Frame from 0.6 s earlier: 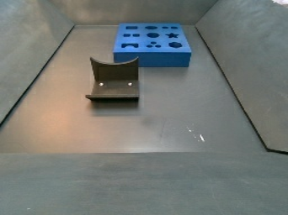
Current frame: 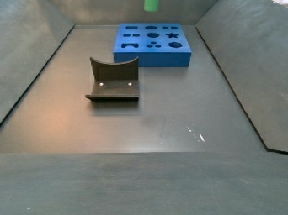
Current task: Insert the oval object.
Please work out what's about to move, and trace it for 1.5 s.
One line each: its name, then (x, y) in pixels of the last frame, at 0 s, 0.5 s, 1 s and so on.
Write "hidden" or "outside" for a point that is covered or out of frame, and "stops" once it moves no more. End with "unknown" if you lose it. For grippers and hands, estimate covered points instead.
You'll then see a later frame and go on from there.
green oval peg: (151, 4) (152, 11) (152, 13) (151, 14)

